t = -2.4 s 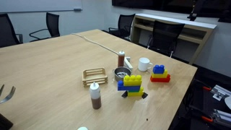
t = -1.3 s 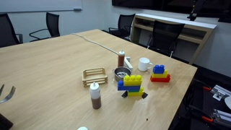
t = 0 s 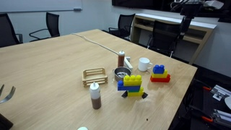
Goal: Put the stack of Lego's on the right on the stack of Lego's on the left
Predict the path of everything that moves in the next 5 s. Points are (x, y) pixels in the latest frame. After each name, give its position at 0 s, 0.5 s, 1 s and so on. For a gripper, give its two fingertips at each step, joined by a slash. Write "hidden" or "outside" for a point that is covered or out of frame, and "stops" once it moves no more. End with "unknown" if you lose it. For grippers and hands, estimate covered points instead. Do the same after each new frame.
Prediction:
blue, yellow and red Lego stack: (160, 74) (160, 74) (160, 74) (160, 74) (160, 74) (160, 74) (160, 74) (160, 74) (160, 73) (161, 70) (161, 66)
gripper: (180, 35)/(180, 39) (166, 46)/(168, 52) (162, 51)/(165, 57) (161, 56)/(165, 63) (159, 60)/(164, 68) (159, 61)/(164, 69) (159, 67)/(164, 75) (159, 69)/(164, 76) (159, 71)/(161, 76) (159, 71)/(161, 75) (161, 63)/(162, 67)

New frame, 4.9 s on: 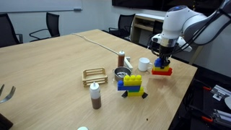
blue, yellow and red Lego stack: (161, 68) (159, 58) (157, 49) (150, 51) (143, 52) (139, 55) (136, 60) (137, 64) (138, 66) stops
gripper: (160, 65)/(162, 68) (159, 53)/(160, 56) (156, 46)/(157, 49) (149, 48)/(151, 51) (140, 49)/(142, 52) (137, 51)/(138, 54) (133, 56)/(134, 60) (134, 60)/(136, 64) (136, 62)/(138, 66) (136, 64)/(138, 68) (136, 64)/(138, 68)

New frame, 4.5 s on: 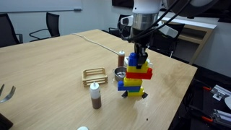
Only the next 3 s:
gripper: (136, 64)/(138, 68) (136, 64)/(138, 68) (135, 66)/(137, 70) (135, 66)/(137, 70) (135, 66)/(139, 73) (135, 63)/(139, 72) (134, 55)/(139, 63)

